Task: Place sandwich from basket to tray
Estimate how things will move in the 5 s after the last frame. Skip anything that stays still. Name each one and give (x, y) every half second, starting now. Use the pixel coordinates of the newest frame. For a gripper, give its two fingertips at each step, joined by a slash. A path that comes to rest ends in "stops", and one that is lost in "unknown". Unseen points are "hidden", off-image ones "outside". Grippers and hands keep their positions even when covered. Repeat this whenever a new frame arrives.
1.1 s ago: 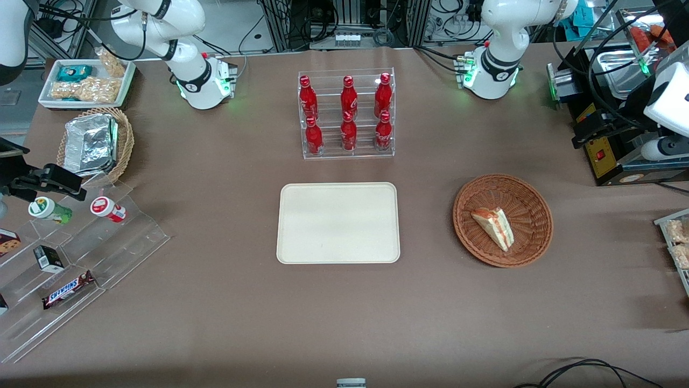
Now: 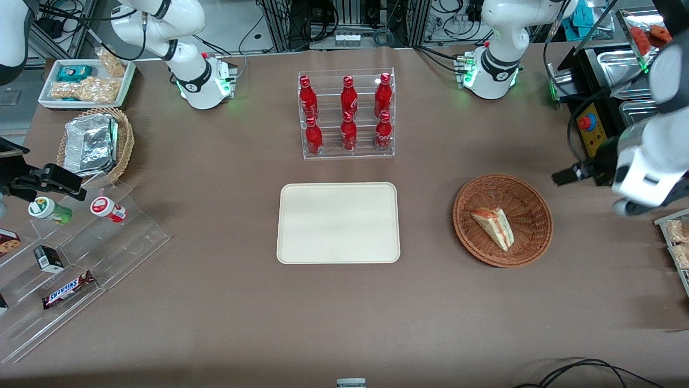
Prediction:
wedge sandwich: (494, 227) (494, 227) (494, 227) (494, 227) (494, 228) (489, 229) (464, 219) (415, 219) (368, 225) (334, 230) (334, 230)
gripper: (555, 180)/(591, 165) (525, 221)/(550, 202) (497, 229)/(517, 209) (493, 232)/(512, 213) (483, 232)/(501, 214) (487, 228)/(494, 221) (481, 213)/(485, 210) (383, 211)/(388, 209) (337, 218)/(341, 218) (328, 226)/(348, 222) (347, 223)/(378, 212)

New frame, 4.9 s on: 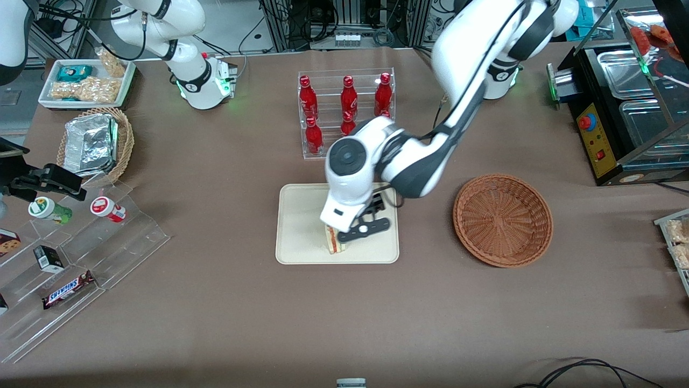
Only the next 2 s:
gripper: (341, 225)/(372, 215) (419, 203)/(455, 191) (542, 173)/(582, 160) (588, 149)/(631, 138) (591, 136)/(635, 126)

